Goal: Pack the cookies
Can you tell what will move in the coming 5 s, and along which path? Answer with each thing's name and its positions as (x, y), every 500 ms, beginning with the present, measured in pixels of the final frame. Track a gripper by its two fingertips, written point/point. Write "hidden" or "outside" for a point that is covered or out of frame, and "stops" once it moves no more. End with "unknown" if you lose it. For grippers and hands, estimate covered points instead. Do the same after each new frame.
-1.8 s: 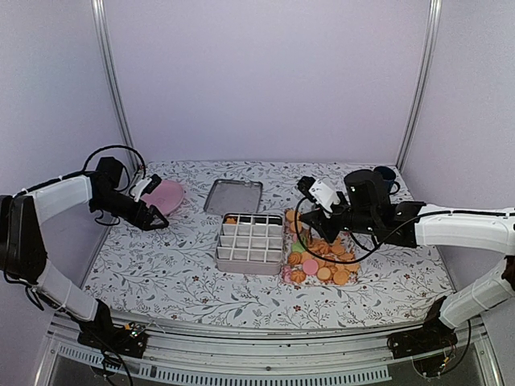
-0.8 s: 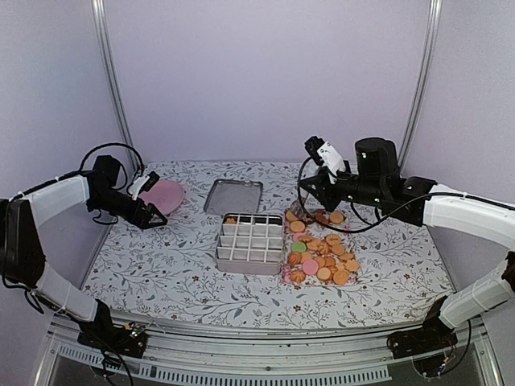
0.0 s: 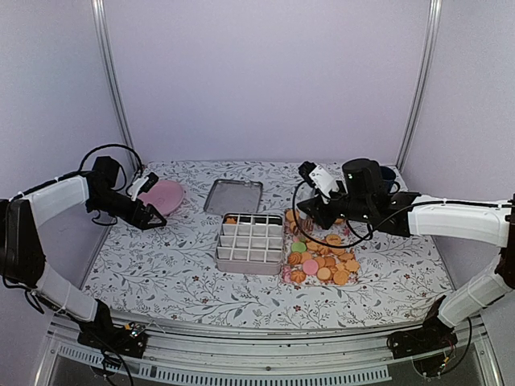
metal tongs with white handles: (310, 206) (312, 208) (315, 203) (290, 193) (254, 185) (254, 191) (259, 190) (286, 178) (315, 210) (310, 225) (303, 226)
orange swirl cookie: (305, 238) (306, 236) (306, 227) (280, 218) (243, 210) (245, 216) (246, 220) stops
robot's right gripper: (299, 205)/(307, 196) (303, 208)/(311, 200) (309, 205)/(314, 200) (291, 171)/(297, 166) (247, 181)/(252, 177) (248, 184)/(253, 179) (247, 184)/(254, 178) (276, 171)/(284, 166) (313, 206)/(322, 200) (305, 219)/(314, 213) (294, 220)/(303, 214)

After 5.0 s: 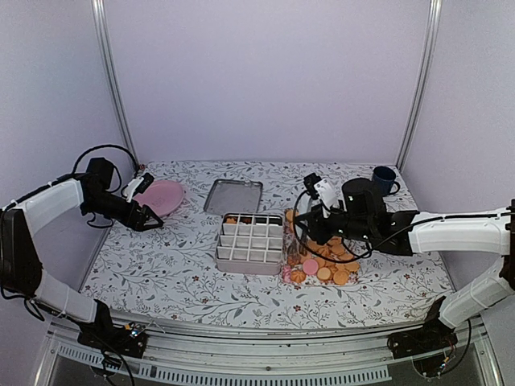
metal tongs with white handles: (303, 226) (301, 231) (307, 233) (311, 230) (288, 202) (268, 180) (264, 186) (262, 189) (290, 202) (317, 219) (316, 227)
orange swirl cookie: (293, 260) (292, 263) (292, 264) (292, 260) (275, 230) (261, 206) (261, 215) (261, 220) stops
robot's right gripper: (294, 220)/(302, 214) (292, 221)/(299, 216) (299, 232)/(308, 226) (306, 225)/(314, 220) (293, 186)/(302, 181) (261, 177)/(269, 171) (257, 183)/(265, 176) (255, 184)/(265, 176) (280, 179)/(291, 171) (314, 219)/(324, 212) (311, 222)/(321, 215)

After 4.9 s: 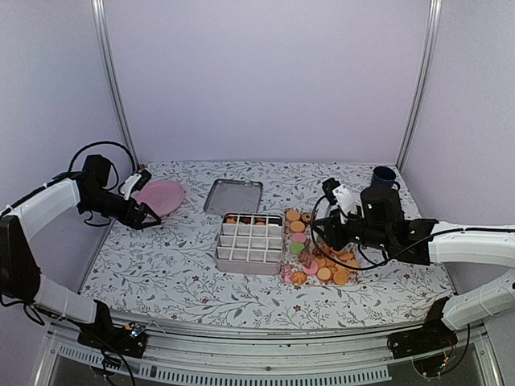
metal tongs with white handles: (315, 228) (316, 221) (314, 221) (320, 219) (295, 170) (281, 184) (279, 183) (299, 186) (307, 196) (314, 206) (321, 213)
round orange cookie: (305, 255) (305, 253) (306, 251) (309, 245) (283, 198) (276, 212) (275, 223) stops
robot's right gripper: (312, 223)/(322, 216) (312, 214)/(322, 207) (308, 215)/(317, 210) (316, 211)/(321, 208) (290, 163)/(295, 160) (275, 179)/(280, 176) (272, 179)/(280, 173) (291, 179)/(299, 173) (317, 204)/(327, 198) (316, 209)/(326, 202) (312, 208)/(322, 201)

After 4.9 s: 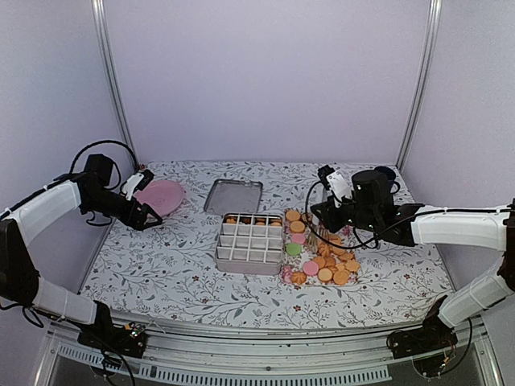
metal tongs with white handles: (319, 214) (324, 210) (328, 213) (331, 217) (330, 204) (307, 187) (271, 179) (240, 187) (231, 189) (232, 188) (279, 190)
orange swirl cookie: (323, 250) (323, 250) (324, 250) (325, 250) (321, 236) (298, 222) (263, 219) (233, 226) (226, 230) stops
robot's right gripper: (312, 208)/(323, 201) (319, 202)/(328, 196) (322, 214)/(332, 207) (325, 213)/(335, 206) (327, 212)/(334, 207) (313, 165)/(320, 160) (238, 174)/(244, 170) (226, 184)/(232, 180) (227, 183)/(233, 180) (227, 184)/(235, 179) (259, 177)/(267, 172)

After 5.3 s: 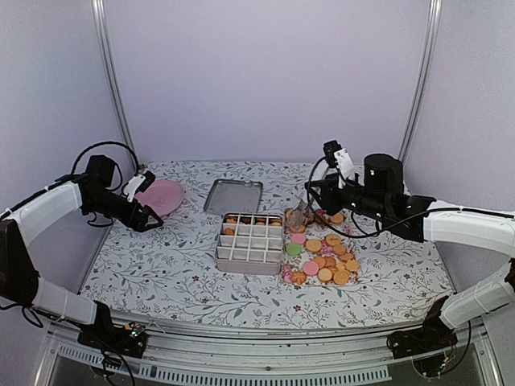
metal tongs with white handles: (312, 191) (316, 212) (308, 217) (302, 218) (304, 210) (298, 202) (310, 209) (317, 220) (315, 224) stops
round green cookie: (294, 249) (293, 249) (293, 249) (293, 249) (292, 248) (293, 258) (294, 265) stops
robot's right gripper: (305, 185)/(314, 181) (308, 207)/(317, 203) (301, 211)/(310, 207) (292, 214)/(301, 209) (300, 199)/(307, 195) (278, 175)/(284, 171) (307, 206)/(312, 202) (314, 212)/(321, 209) (310, 213)/(317, 210) (309, 212)/(315, 210) (312, 220)/(316, 218)

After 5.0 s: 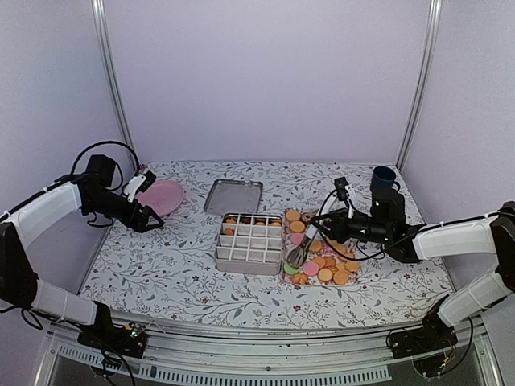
metal tongs with white handles: (315, 228) (319, 228) (320, 216) (310, 182) (266, 171) (251, 185) (243, 193) (239, 196) (239, 198) (240, 200) (241, 202)
round green cookie: (291, 268) (291, 270) (289, 261) (279, 229) (249, 216) (247, 224) (243, 228) (242, 232) stops
robot's right gripper: (312, 220)/(316, 218) (316, 218)/(320, 217) (319, 215)/(323, 213) (313, 164)/(316, 162) (257, 164)/(262, 161) (243, 180)/(248, 175) (234, 188)/(239, 183) (232, 190)/(238, 185) (229, 189)/(238, 181) (235, 190)/(244, 183) (235, 196)/(241, 192)

